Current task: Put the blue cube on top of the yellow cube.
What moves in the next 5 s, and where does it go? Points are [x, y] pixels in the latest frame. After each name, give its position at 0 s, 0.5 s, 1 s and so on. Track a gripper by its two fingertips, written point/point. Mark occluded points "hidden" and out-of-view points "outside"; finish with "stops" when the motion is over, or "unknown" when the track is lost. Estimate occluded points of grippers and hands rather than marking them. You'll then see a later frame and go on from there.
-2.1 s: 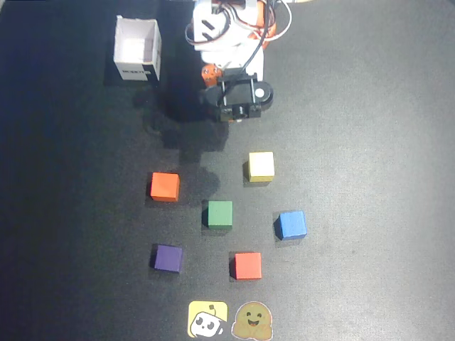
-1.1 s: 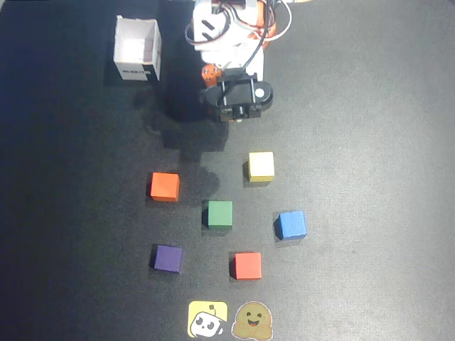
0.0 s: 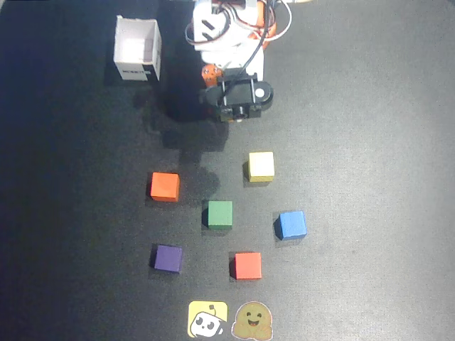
gripper: [229, 127]/[229, 126] [229, 127]/[229, 126] [229, 127]/[229, 126] [229, 127]/[229, 126] [229, 127]/[229, 126] [228, 127]/[228, 124] [237, 131]/[236, 125] [271, 180]/[268, 168] [297, 211]/[291, 189] [309, 222]/[304, 200] [311, 235]/[307, 214]

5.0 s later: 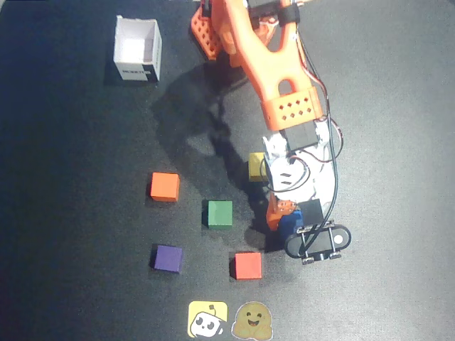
blue cube: [292, 225] [298, 224] [294, 224] [268, 205] [264, 175] [262, 154] [263, 157] [264, 165] [262, 162] stops
gripper: [311, 235]/[307, 214] [312, 239]/[309, 225] [306, 240]/[304, 227] [280, 223]/[280, 210] [276, 190]/[276, 177] [270, 168]/[270, 155] [270, 172]/[270, 158] [273, 183]/[273, 170] [272, 180]/[271, 167] [271, 176]/[271, 163] [271, 176]/[271, 158]

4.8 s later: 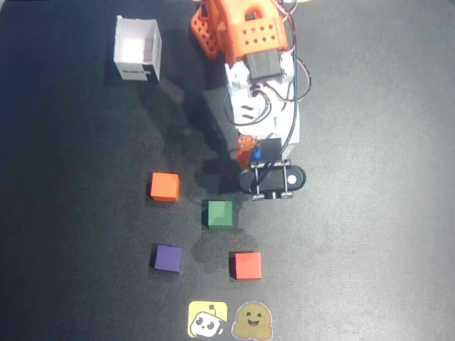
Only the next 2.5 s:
gripper: [271, 176]/[271, 159] [271, 172]/[271, 154] [265, 146]/[265, 139] [240, 110]/[240, 109] [233, 123]/[233, 123] [233, 126]/[233, 126]

